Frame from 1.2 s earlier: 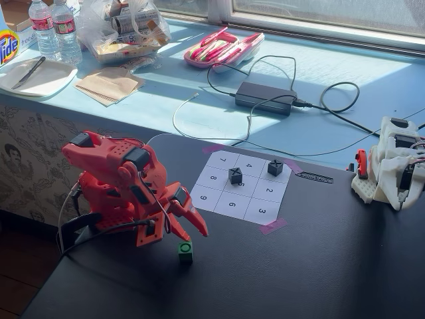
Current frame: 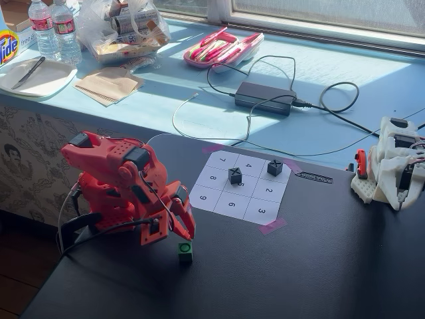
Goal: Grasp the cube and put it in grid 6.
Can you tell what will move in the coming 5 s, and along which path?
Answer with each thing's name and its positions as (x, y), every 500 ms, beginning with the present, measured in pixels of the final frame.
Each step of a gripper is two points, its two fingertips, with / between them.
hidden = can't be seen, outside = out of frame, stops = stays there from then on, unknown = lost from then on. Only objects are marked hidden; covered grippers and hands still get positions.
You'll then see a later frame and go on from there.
green cube marked O: (185, 252) (185, 252) (185, 252) (185, 252) (185, 252) (185, 252) hidden hidden (230, 197) (229, 201) (229, 201)
left red gripper: (191, 241)/(193, 239) (191, 240)/(194, 238) (194, 235)/(197, 233) (188, 231)/(191, 229) (174, 243)/(188, 239) (175, 254)/(203, 248) (183, 251)/(194, 249) (209, 220)/(220, 215) (224, 206)/(233, 197) (224, 209)/(235, 199) (227, 200)/(240, 188)

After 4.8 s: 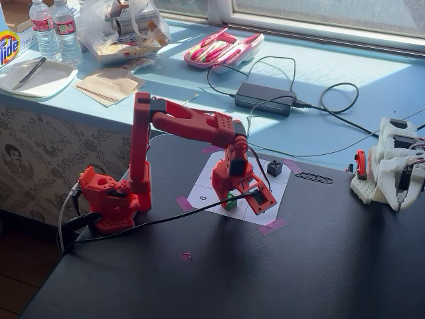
left red gripper: (224, 209)/(238, 196) (231, 187)/(244, 175) (209, 237)/(214, 232) (209, 237)/(211, 234) (206, 237)/(208, 234) (201, 239)/(203, 237) (197, 241)/(199, 239) stops

